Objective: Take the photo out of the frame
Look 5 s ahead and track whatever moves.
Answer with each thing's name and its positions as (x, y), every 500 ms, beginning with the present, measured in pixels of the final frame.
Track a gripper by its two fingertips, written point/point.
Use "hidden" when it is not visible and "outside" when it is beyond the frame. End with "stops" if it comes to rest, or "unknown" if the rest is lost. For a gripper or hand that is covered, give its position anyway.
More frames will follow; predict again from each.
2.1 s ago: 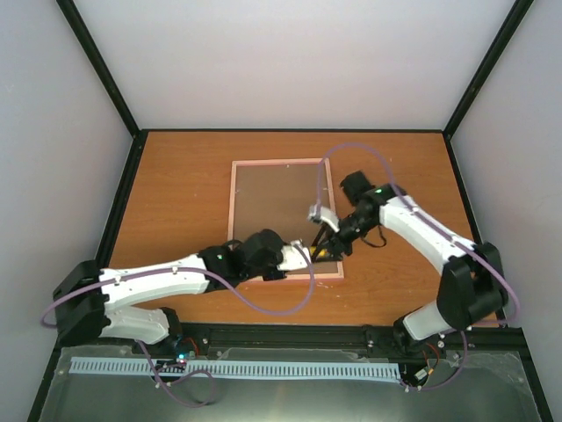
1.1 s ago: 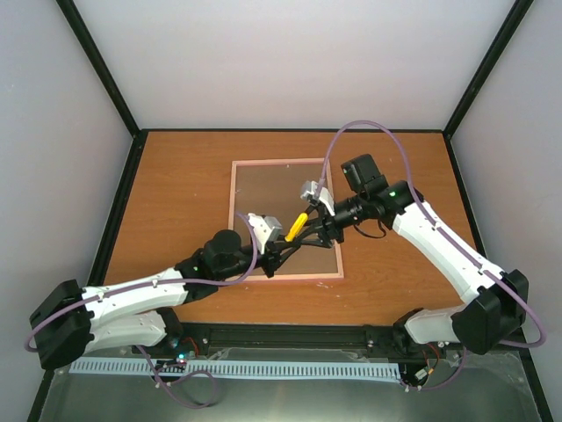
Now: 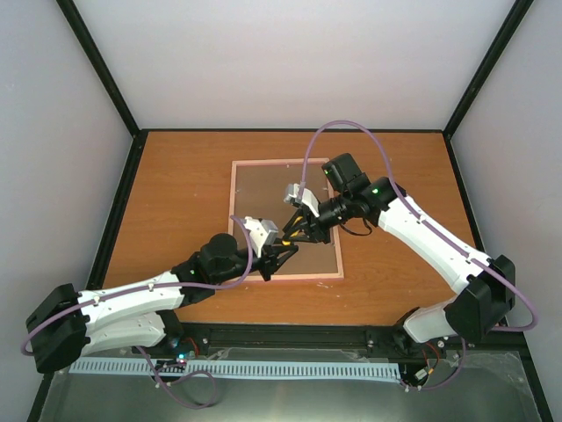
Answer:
wooden picture frame: (283, 218) (283, 218) (283, 218) (283, 218) (285, 217) (300, 226) (307, 235) stops
yellow-handled screwdriver: (292, 233) (293, 236) (316, 233) (316, 234) (316, 235) (316, 236) (305, 241) (284, 235) (271, 235) (268, 238) (267, 240)
robot's left gripper: (293, 242)/(297, 246) (273, 234)/(291, 245) (213, 236)/(230, 228) (220, 218)/(233, 213) (230, 219)/(236, 218) (247, 223)/(252, 222) (254, 230)/(260, 230) (241, 234)/(253, 233) (250, 265)/(259, 266) (245, 253)/(256, 253) (244, 270)/(254, 269)
robot's right gripper: (284, 238)/(285, 233) (289, 234)/(290, 230) (313, 229)/(314, 225) (313, 230)/(315, 227) (313, 232)/(315, 228) (314, 233)/(315, 229) (305, 240)/(306, 236) (281, 228)/(282, 224) (264, 233)/(266, 229) (264, 236)/(265, 233) (262, 240)/(264, 238)

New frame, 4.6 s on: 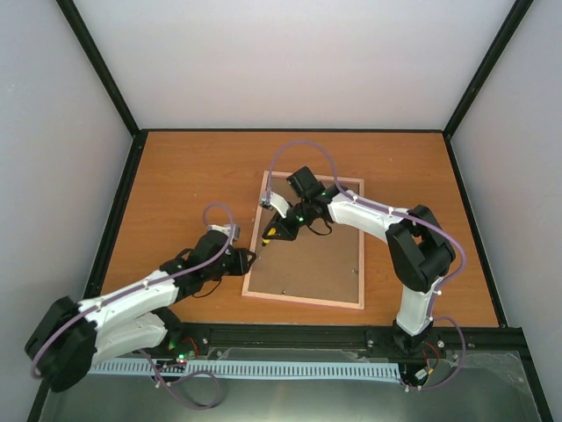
yellow-handled screwdriver: (268, 238) (267, 240) (267, 241) (267, 237) (275, 231) (293, 241) (278, 241) (264, 247) (261, 250) (267, 245) (274, 198)
robot's left gripper: (245, 257)/(256, 257) (245, 270)/(254, 270) (248, 268)/(255, 268) (249, 268)/(254, 268) (248, 267)/(254, 267) (244, 268)/(249, 268) (243, 271)/(248, 271) (246, 280)/(252, 280) (246, 281)/(251, 280) (244, 282)/(250, 281) (233, 254)/(248, 249)
robot's right gripper: (264, 237)/(265, 234) (262, 242)/(264, 239) (262, 241)/(263, 239) (261, 239)/(262, 237) (271, 214)/(274, 211) (290, 235)/(292, 231) (273, 236)/(275, 232) (255, 249)/(256, 246) (254, 248)/(256, 244) (263, 241)/(265, 237) (271, 194)/(274, 190)

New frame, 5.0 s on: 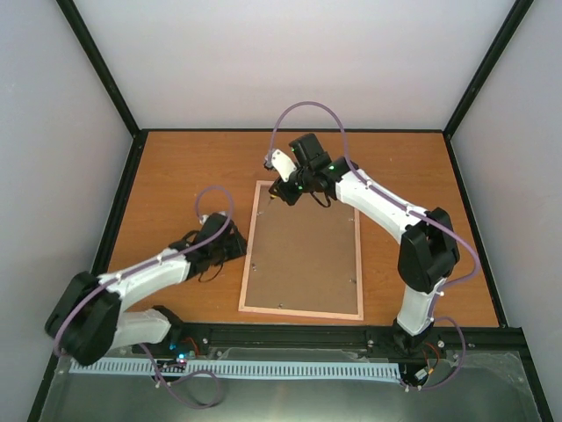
yellow-handled screwdriver: (274, 194) (273, 196) (269, 204) (267, 204) (266, 203) (266, 201) (266, 202) (266, 200) (267, 195) (268, 193) (264, 198)
robot's left gripper: (231, 247)/(246, 242) (243, 233)/(255, 231) (248, 236)/(255, 235) stops
robot's right gripper: (271, 191)/(274, 188) (270, 191)/(273, 188) (263, 200)/(266, 197) (262, 202)/(264, 199) (263, 199)/(265, 196) (263, 196)/(265, 194) (261, 200)/(264, 197) (262, 195)/(265, 193) (267, 187)/(271, 185) (261, 191)/(264, 188) (259, 194)/(261, 192)

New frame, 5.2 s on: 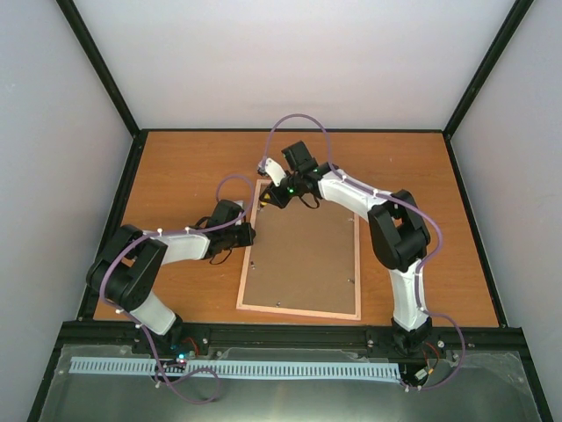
wooden picture frame: (303, 246) (302, 247) (302, 247) (301, 248) (301, 246) (301, 244) (301, 244) (301, 244) (302, 242) (305, 232) (309, 222)
yellow-handled screwdriver: (265, 200) (265, 199) (263, 199) (277, 187) (295, 213) (316, 231) (340, 210) (355, 197) (357, 201) (356, 218) (355, 235)
robot's left gripper: (250, 234)/(255, 234) (249, 235)/(254, 235) (249, 236)/(254, 235) (248, 236)/(254, 235) (243, 216)/(260, 215) (237, 246)/(255, 246) (238, 246)/(254, 246) (276, 276)/(283, 279) (267, 320)/(268, 321) (253, 295)/(256, 296) (238, 242)/(241, 241)
robot's right gripper: (261, 199)/(263, 196) (261, 196)/(263, 194) (261, 196)/(264, 193) (279, 175)/(282, 173) (302, 222)/(304, 218) (306, 235)/(308, 231) (337, 206)/(340, 203) (352, 196)/(355, 193) (356, 197)/(358, 194) (360, 201)/(363, 197) (362, 226)/(363, 222)

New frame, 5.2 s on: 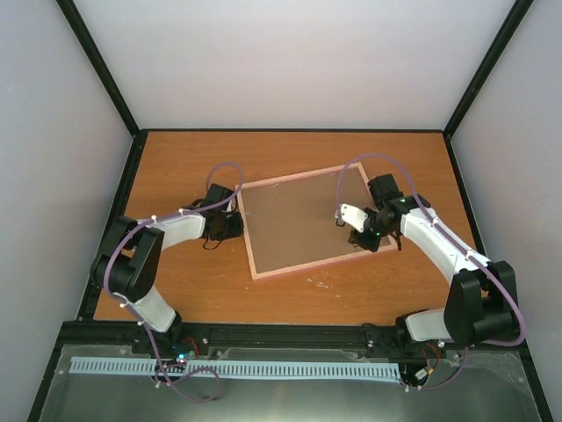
wooden picture frame: (311, 217) (313, 220) (314, 221) (311, 234) (307, 246) stops
yellow-handled screwdriver: (355, 243) (341, 231) (328, 209) (296, 200) (269, 203) (254, 213) (250, 217) (249, 216) (250, 213) (275, 214) (297, 256)
robot's left gripper: (237, 231)/(243, 229) (237, 212)/(250, 209) (244, 222)/(252, 221) (242, 238)/(247, 238) (234, 252)/(239, 251) (232, 254)/(237, 253) (232, 254)/(237, 253) (232, 254)/(237, 253) (232, 254)/(237, 253) (227, 250)/(241, 248) (229, 257)/(245, 254)
robot's right gripper: (350, 241)/(352, 237) (337, 228)/(339, 224) (327, 208)/(329, 204) (293, 193)/(295, 190) (259, 199)/(261, 197) (248, 209)/(249, 207) (244, 216)/(246, 213) (244, 215)/(245, 213) (249, 207)/(251, 204) (273, 210)/(275, 207) (294, 253)/(294, 249)

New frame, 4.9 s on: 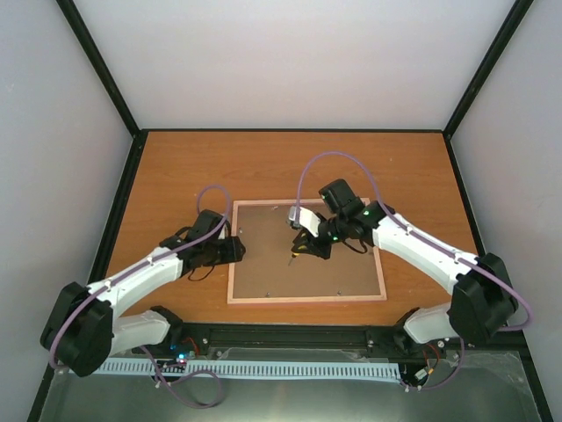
wooden picture frame: (305, 250) (309, 249) (314, 246) (316, 244) (316, 244) (316, 244) (316, 244) (313, 244) (308, 241) stops
yellow-handled screwdriver: (297, 253) (295, 270) (292, 280) (290, 281) (289, 279) (285, 278) (281, 272) (294, 253) (336, 220) (371, 199) hidden
robot's left gripper: (229, 253)/(245, 250) (234, 273)/(244, 270) (243, 267)/(248, 266) (243, 267)/(249, 266) (243, 267)/(248, 266) (243, 267)/(249, 266) (243, 267)/(249, 266) (243, 267)/(248, 266) (225, 237)/(242, 234) (268, 260)/(279, 264) (261, 289)/(273, 292)
robot's right gripper: (294, 249)/(294, 245) (292, 267)/(292, 263) (288, 281)/(288, 276) (286, 280)/(286, 276) (286, 277)/(285, 272) (280, 278)/(279, 274) (277, 275)/(277, 271) (287, 248)/(288, 243) (338, 216)/(341, 213) (373, 176)/(376, 174) (368, 174)/(371, 171)

